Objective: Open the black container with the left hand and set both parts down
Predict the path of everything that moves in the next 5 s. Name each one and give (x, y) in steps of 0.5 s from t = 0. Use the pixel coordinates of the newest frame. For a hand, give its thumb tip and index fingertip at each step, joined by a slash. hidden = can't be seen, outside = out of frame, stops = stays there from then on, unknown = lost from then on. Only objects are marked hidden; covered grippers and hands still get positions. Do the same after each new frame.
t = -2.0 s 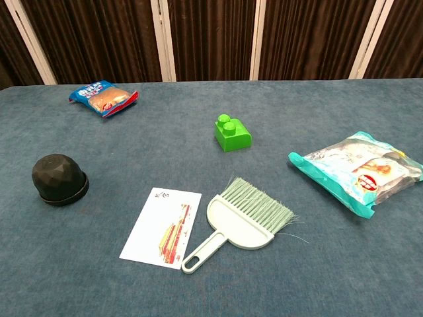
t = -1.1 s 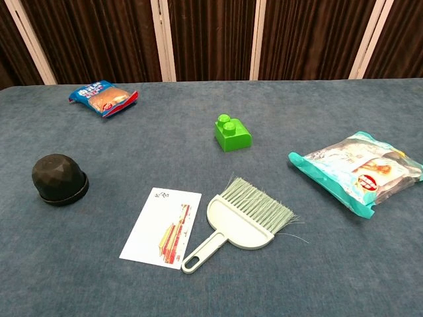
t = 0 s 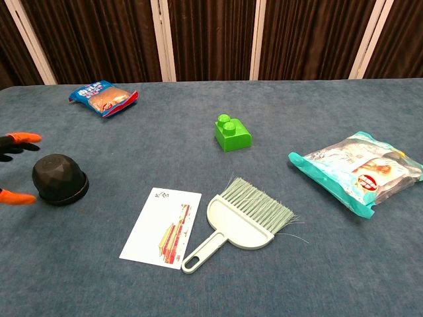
black faceted dice cup: (59, 178) (60, 177) (62, 176) (62, 162) (48, 114) (26, 1) (112, 100) (126, 45) (97, 90) (107, 20) (113, 60)
black round base tray: (64, 188) (65, 188) (67, 186) (69, 172) (57, 124) (32, 3) (118, 114) (135, 61) (104, 103) (115, 32) (120, 76)
left robot hand with orange fingertips: (34, 199)/(40, 138) (64, 212)/(70, 148) (71, 207)/(73, 145) (73, 190)/(72, 133) (61, 141)/(60, 85) (44, 1)/(46, 0) (120, 129)/(118, 76) (138, 81)/(135, 17) (105, 121)/(106, 67) (112, 52)/(113, 6) (120, 95)/(118, 35)

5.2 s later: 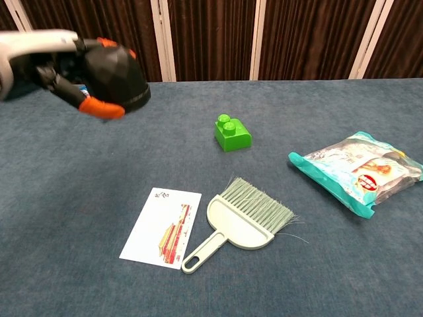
black faceted dice cup: (116, 77) (103, 103) (109, 137) (110, 147) (113, 156) (118, 164) (118, 163) (120, 164) (123, 151) (153, 145) (175, 155)
black round base tray: (122, 93) (109, 118) (112, 150) (111, 160) (115, 168) (119, 174) (121, 174) (122, 174) (126, 172) stops
left robot hand with orange fingertips: (123, 112)/(120, 46) (108, 136)/(115, 76) (113, 167)/(126, 115) (113, 177)/(124, 125) (117, 184)/(127, 132) (119, 190)/(130, 135) (114, 181)/(125, 133) (118, 176)/(126, 127) (120, 162)/(126, 112) (151, 157)/(157, 106) (174, 171)/(180, 120)

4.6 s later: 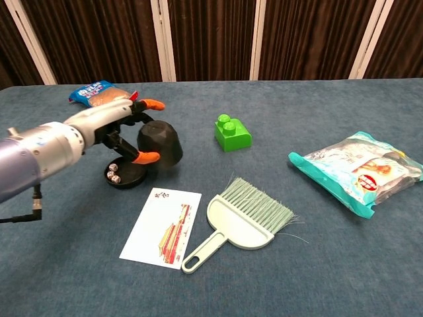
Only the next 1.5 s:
black faceted dice cup: (160, 145) (178, 157) stops
left robot hand with orange fingertips: (159, 157)/(164, 106) (178, 175)/(184, 124) (172, 170)/(182, 110) outside

